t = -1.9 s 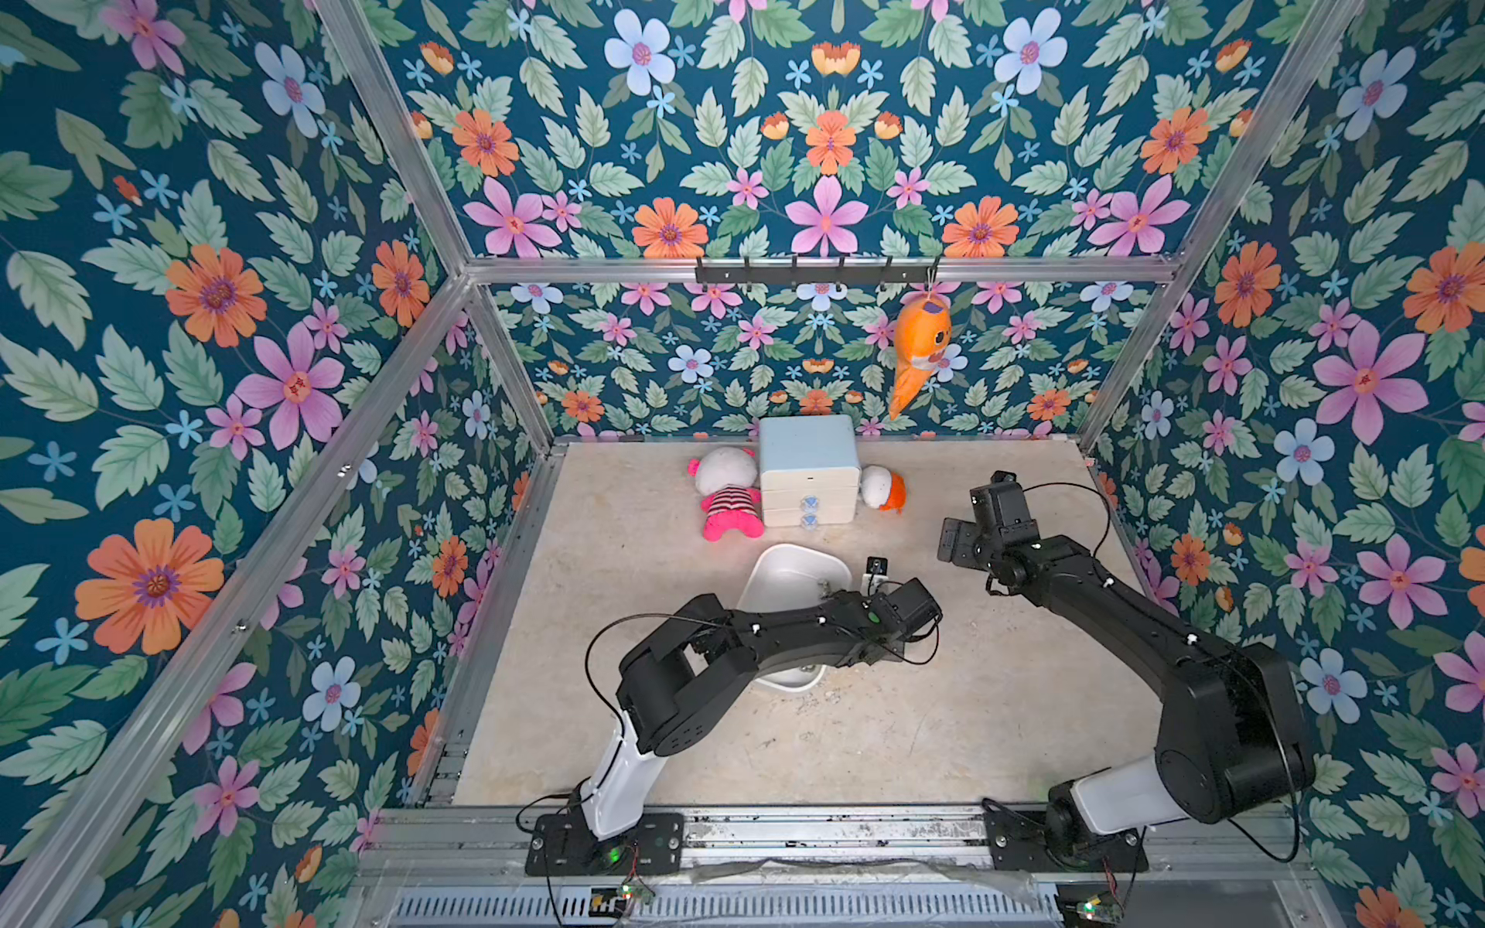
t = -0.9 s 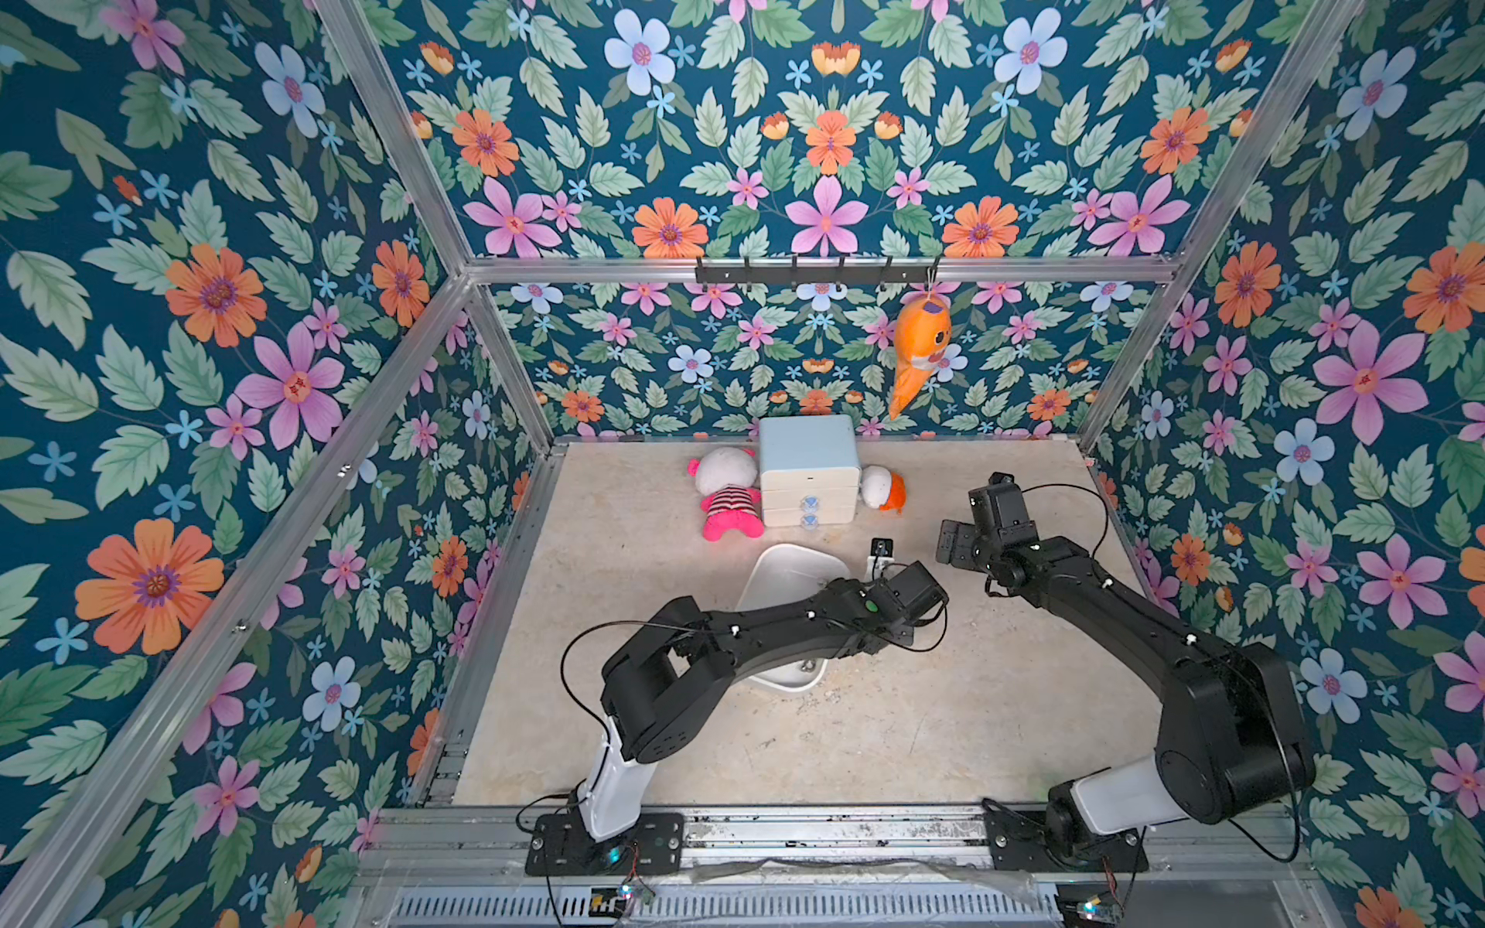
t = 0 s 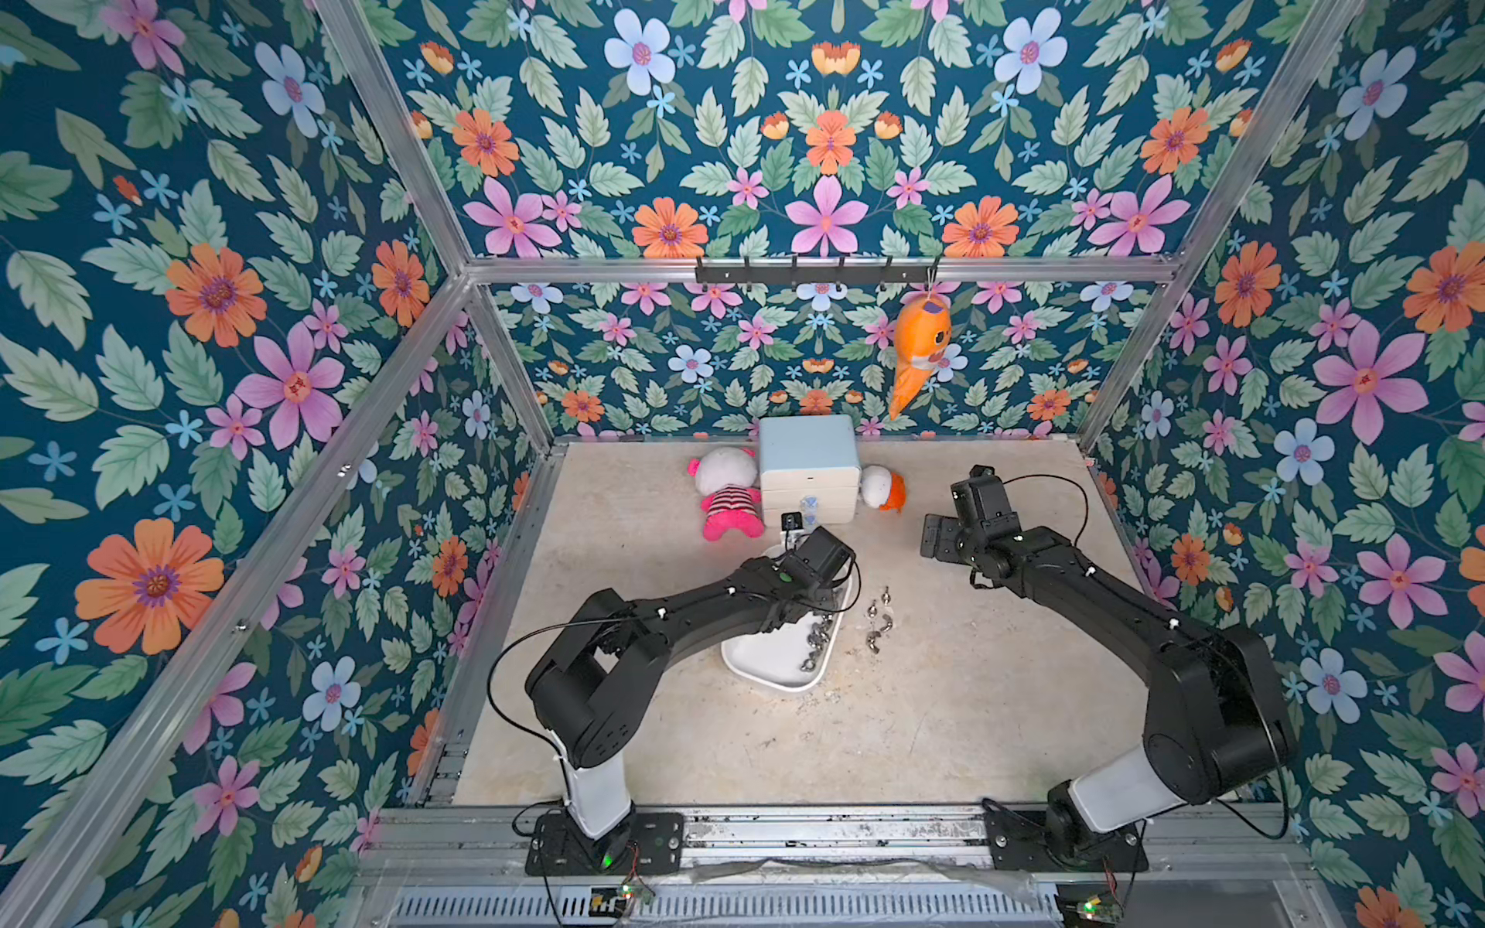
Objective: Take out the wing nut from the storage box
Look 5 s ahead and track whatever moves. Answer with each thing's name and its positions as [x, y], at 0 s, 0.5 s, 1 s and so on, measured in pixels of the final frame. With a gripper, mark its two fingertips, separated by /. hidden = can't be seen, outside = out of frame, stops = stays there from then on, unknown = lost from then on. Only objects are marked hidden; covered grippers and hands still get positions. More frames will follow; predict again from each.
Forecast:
left gripper: [803, 599]/[821, 608] [810, 599]/[828, 608] [812, 601]/[831, 610] [816, 603]/[829, 610] [819, 605]/[828, 609] [816, 601]/[826, 606] [817, 602]/[826, 606] [828, 606]/[838, 610] [853, 619]/[863, 624] [866, 629]/[875, 634] [864, 635]/[873, 639]

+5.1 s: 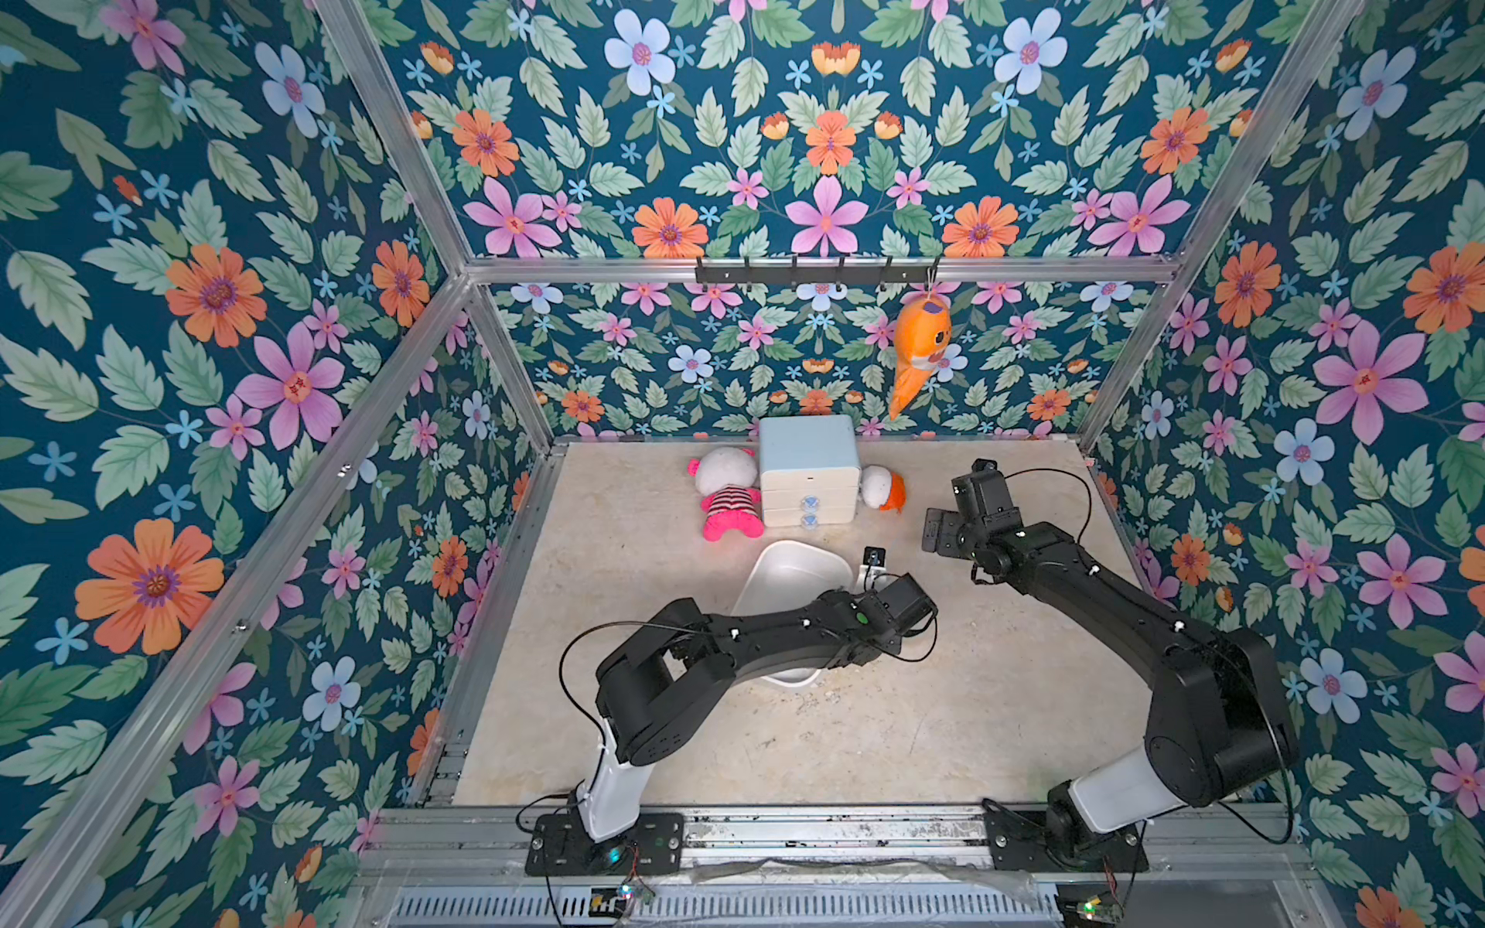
metal wing nut: hidden [831, 589] hidden hidden hidden [831, 589] [831, 589] [831, 589] [816, 575] [799, 567] [788, 568]
metal wing nut: hidden hidden hidden hidden hidden [828, 603] [828, 603] [828, 603] [818, 589] [804, 581] [792, 582]
left gripper: [863, 636]/[872, 640] [857, 636]/[870, 642] [856, 631]/[871, 639] [856, 625]/[873, 634] [856, 619]/[875, 629] [815, 601]/[833, 610] [759, 587]/[777, 596] [742, 585]/[759, 594] [738, 589]/[751, 597] [730, 597]/[742, 604] [723, 602]/[736, 609]

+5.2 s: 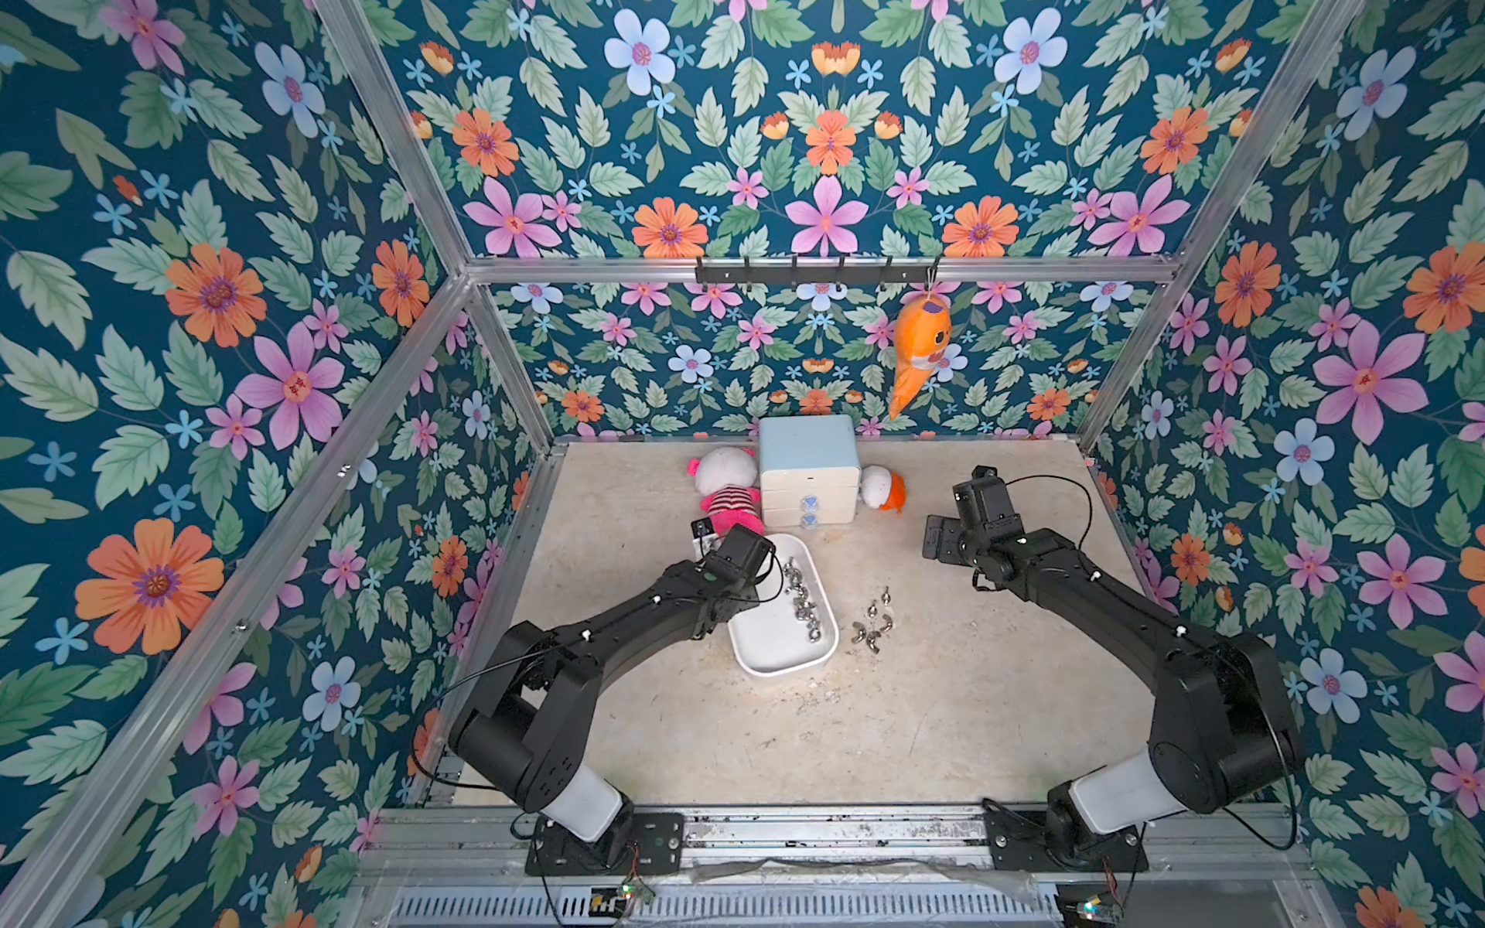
left gripper: [724, 599]/[738, 606] [745, 571]/[761, 580] [772, 571]/[790, 578] [777, 573]/[796, 580] [777, 573]/[796, 580] [781, 573]/[794, 579] [784, 573]/[794, 578] [784, 574]/[794, 579] [797, 570]/[806, 574] [820, 575]/[830, 580] [846, 590]/[855, 594]

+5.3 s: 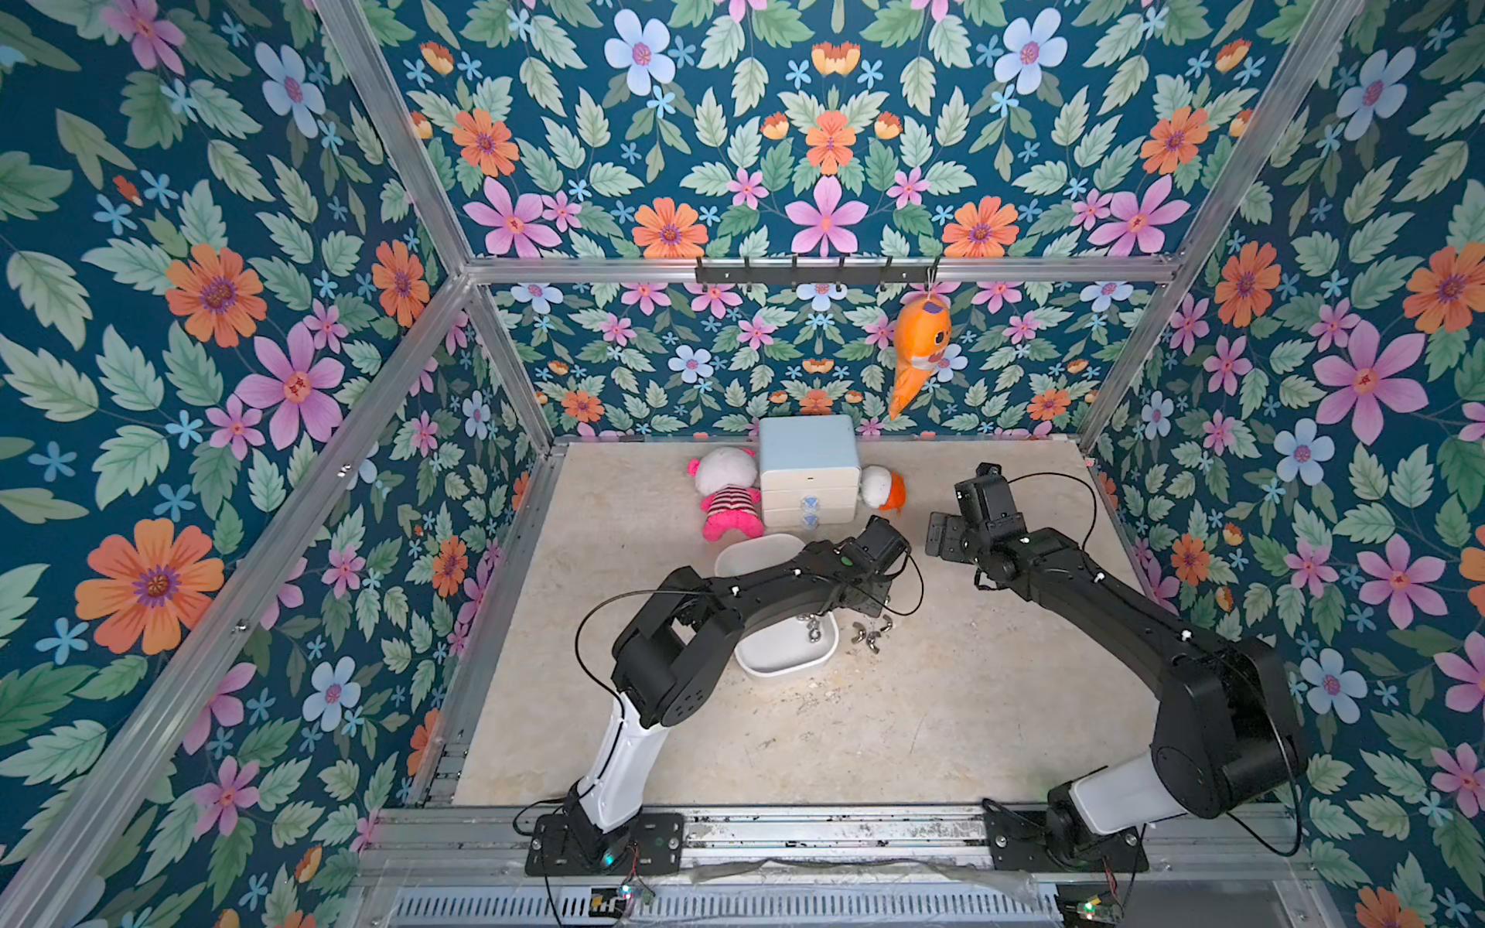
left gripper: [861, 599]/[870, 603] [858, 603]/[868, 608] [857, 602]/[871, 608] [858, 584]/[874, 591] [814, 571]/[831, 578] [787, 578]/[803, 585] stops

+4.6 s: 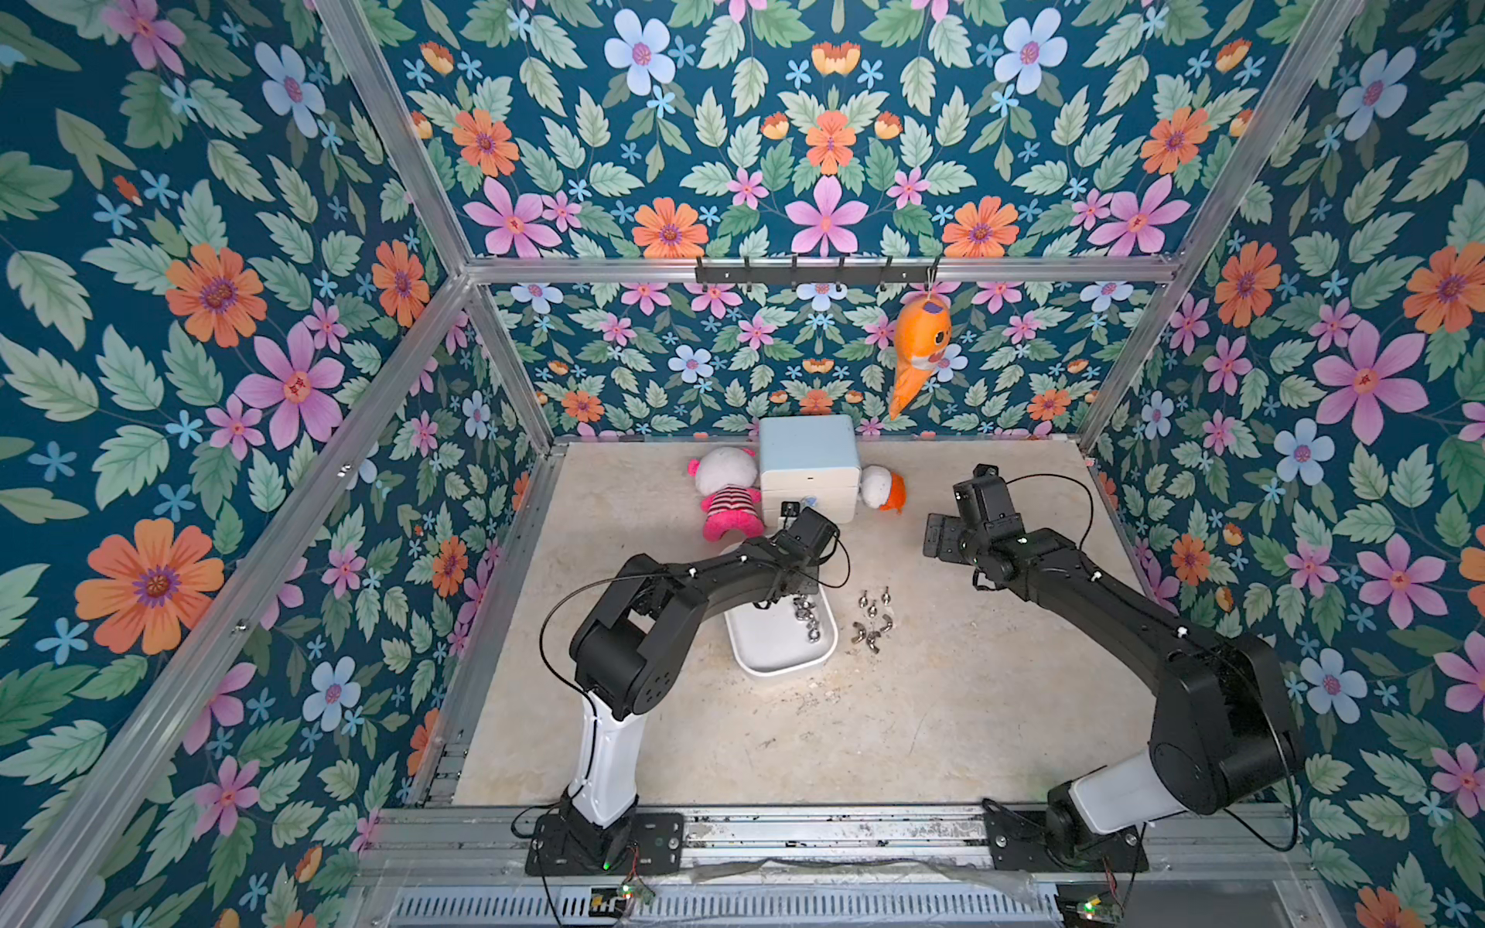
left gripper: [791, 587]/[801, 592] [789, 589]/[798, 594] [788, 588]/[797, 593] [787, 585]/[796, 589] [800, 573]/[809, 578] [831, 569]/[840, 574] [846, 575]/[856, 579] [851, 579]/[860, 584] stops

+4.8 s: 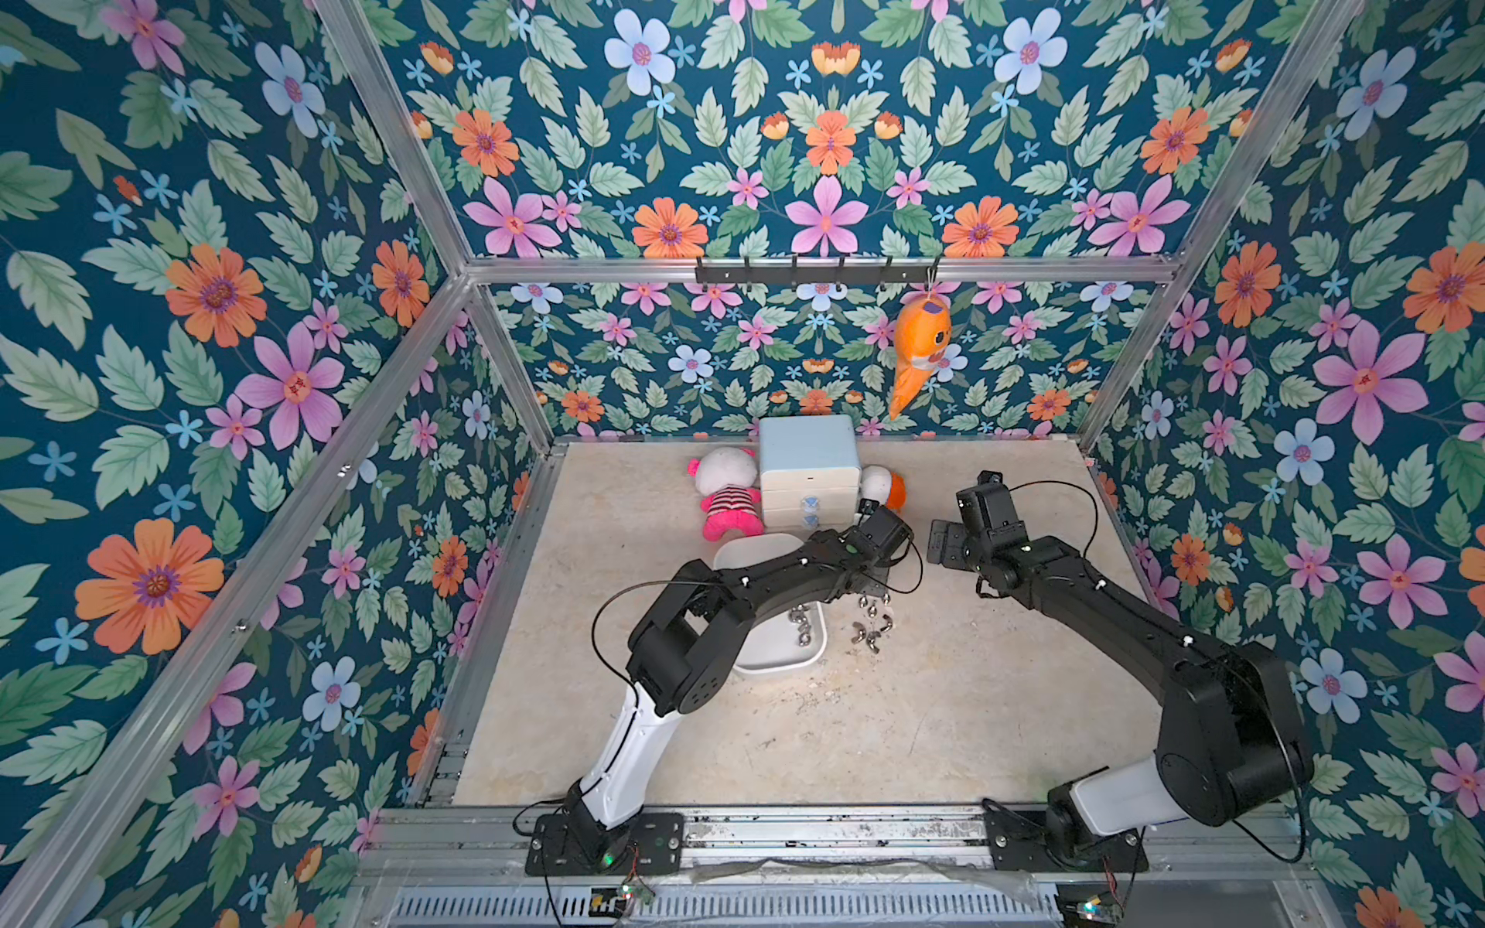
left gripper: [861, 582]/[870, 587] [856, 585]/[868, 589] [855, 581]/[869, 587] [853, 574]/[869, 581] [832, 567]/[848, 574] [801, 572]/[817, 579] [787, 587]/[803, 594] stops

